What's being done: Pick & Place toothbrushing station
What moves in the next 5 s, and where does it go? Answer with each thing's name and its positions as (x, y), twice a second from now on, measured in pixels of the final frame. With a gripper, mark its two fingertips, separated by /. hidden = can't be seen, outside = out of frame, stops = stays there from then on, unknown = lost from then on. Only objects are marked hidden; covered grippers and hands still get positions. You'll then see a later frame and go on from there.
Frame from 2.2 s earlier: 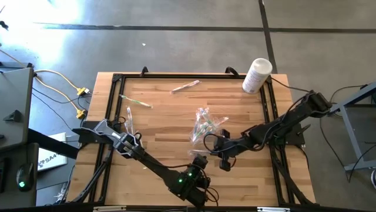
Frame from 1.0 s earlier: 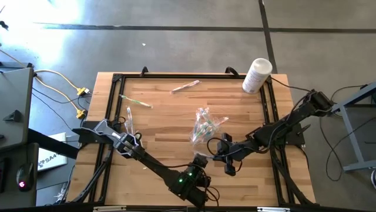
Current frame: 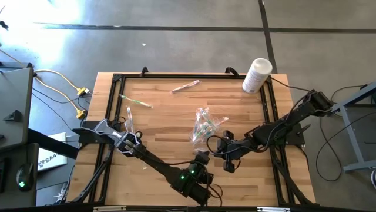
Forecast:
wrapped blue toothbrush: (211, 153) (212, 154) (213, 154) (213, 154) (213, 155) (213, 155) (210, 152) (203, 136) (219, 143) (226, 153) (209, 145)
robot's left gripper: (208, 150)/(207, 152) (208, 151)/(208, 152) (208, 151)/(208, 152) (208, 152)/(208, 152) (208, 153)/(207, 154) (208, 153)/(207, 154) (201, 151)/(200, 152) (191, 134)/(191, 135) (208, 140)/(207, 142) (219, 153)/(218, 155) (196, 144)/(196, 145)
robot's right gripper: (215, 157)/(215, 156) (215, 158)/(215, 157) (215, 158)/(215, 157) (215, 158)/(215, 157) (215, 159)/(215, 157) (215, 157)/(215, 150) (228, 152)/(227, 145) (237, 158)/(236, 151) (240, 160)/(240, 153) (241, 162)/(240, 155) (249, 172)/(247, 164)

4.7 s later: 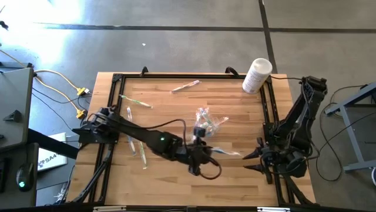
wrapped blue toothbrush: (224, 151) (198, 141) (192, 132) (199, 134) (204, 135) (206, 134) (207, 131) (207, 132) (208, 136) (210, 141) (211, 145)
robot's left gripper: (212, 148)/(212, 150) (186, 139)/(186, 140) (180, 136)/(180, 138) (192, 143)/(192, 145) (200, 136)/(200, 138) stops
robot's right gripper: (244, 167)/(243, 160) (249, 171)/(247, 164) (247, 165)/(246, 158) (243, 163)/(242, 156) (242, 164)/(242, 157) (242, 164)/(242, 157) (242, 164)/(241, 157) (242, 164)/(241, 157) (242, 165)/(241, 157) (233, 164)/(233, 157) (228, 154)/(229, 148)

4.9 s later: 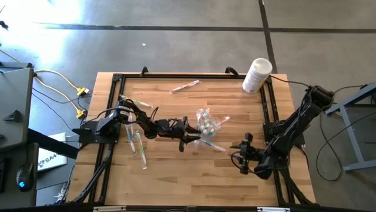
wrapped blue toothbrush: (211, 145) (211, 145) (211, 146) (212, 147) (212, 149) (213, 148) (210, 141) (207, 136) (205, 133) stops
robot's left gripper: (200, 135)/(199, 139) (200, 135)/(199, 139) (200, 135)/(199, 140) (200, 135)/(199, 140) (200, 141)/(199, 146) (199, 139)/(197, 144) (191, 134)/(190, 139) (184, 129)/(185, 133) (183, 130)/(184, 134) stops
robot's right gripper: (229, 155)/(230, 148) (225, 154)/(226, 148) (222, 152)/(222, 152) (223, 153)/(223, 153) (222, 153)/(222, 153) (223, 150)/(223, 150) (217, 142)/(217, 142) (210, 138)/(210, 138) (202, 136)/(202, 136) (198, 133)/(198, 133) (195, 131)/(195, 129)

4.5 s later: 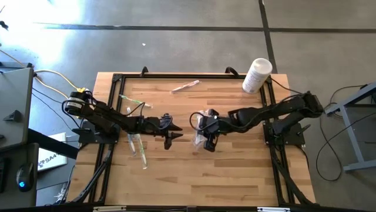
wrapped green toothbrush: (142, 150) (142, 150) (142, 150) (142, 150) (142, 150) (142, 150) (143, 151) (142, 150) (144, 151) (159, 161) (174, 171)
robot's left gripper: (182, 131)/(183, 135) (182, 132)/(183, 136) (179, 134)/(179, 139) (160, 143)/(163, 147) (140, 146)/(145, 147) (136, 148)/(141, 149) (138, 147)/(143, 147) (136, 148)/(141, 149) (142, 147)/(143, 148) (155, 146)/(156, 147) (178, 166)/(178, 167)
robot's right gripper: (198, 133)/(198, 133) (195, 131)/(195, 129) (212, 148)/(210, 142) (222, 174)/(219, 168) (220, 178)/(218, 171) (220, 177)/(218, 171) (220, 178)/(218, 172) (220, 177)/(218, 171) (220, 178)/(219, 172) (221, 176)/(221, 171) (219, 188)/(217, 180)

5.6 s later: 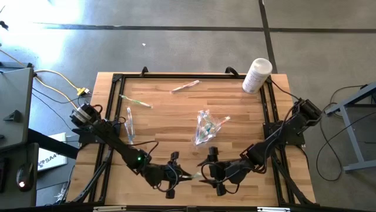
wrapped green toothbrush: (189, 178) (193, 170) (194, 171) (209, 168) (224, 166) (226, 154) (225, 139) (222, 129) (216, 126) (210, 126) (208, 126)
robot's left gripper: (192, 177)/(192, 178) (196, 170)/(196, 171) (197, 171)/(197, 172) (197, 171)/(197, 178) (196, 169)/(195, 179) (195, 169)/(194, 179) (194, 169)/(193, 179) (192, 166)/(191, 176) (189, 166)/(189, 175) (188, 164)/(188, 174) (184, 162)/(185, 171)
robot's right gripper: (199, 179)/(197, 166) (198, 180)/(195, 168) (198, 173)/(197, 172) (200, 173)/(199, 173) (218, 170)/(218, 169) (233, 138)/(233, 138) (230, 124)/(230, 124) (222, 122)/(222, 122) (218, 124)/(218, 124) (214, 123)/(214, 122) (213, 128)/(216, 122)

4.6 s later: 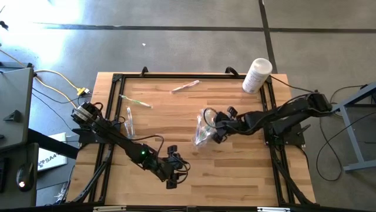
wrapped purple toothbrush: (130, 123) (130, 123) (130, 123) (130, 123) (131, 128) (132, 132) (136, 136) (156, 140) (181, 158) (192, 163) (195, 163)
wrapped blue toothbrush: (130, 138) (130, 138) (130, 138) (130, 138) (138, 132) (147, 126) (160, 122) (189, 128) stops
robot's left gripper: (187, 164)/(187, 174) (184, 161)/(185, 170) (156, 144)/(161, 151) (130, 139)/(138, 142) (128, 140)/(136, 141) (125, 140)/(133, 140) (131, 141)/(132, 141) (156, 143)/(156, 143) (184, 163)/(184, 163) (194, 164)/(194, 164) (196, 165)/(196, 165)
robot's right gripper: (213, 124)/(214, 123) (213, 127)/(217, 120) (219, 129)/(221, 121) (223, 148)/(223, 139) (221, 155)/(221, 146) (221, 156)/(220, 146) (221, 164)/(220, 154) (213, 172)/(212, 163) (205, 176)/(203, 166) (199, 169)/(198, 159) (199, 165)/(198, 159)

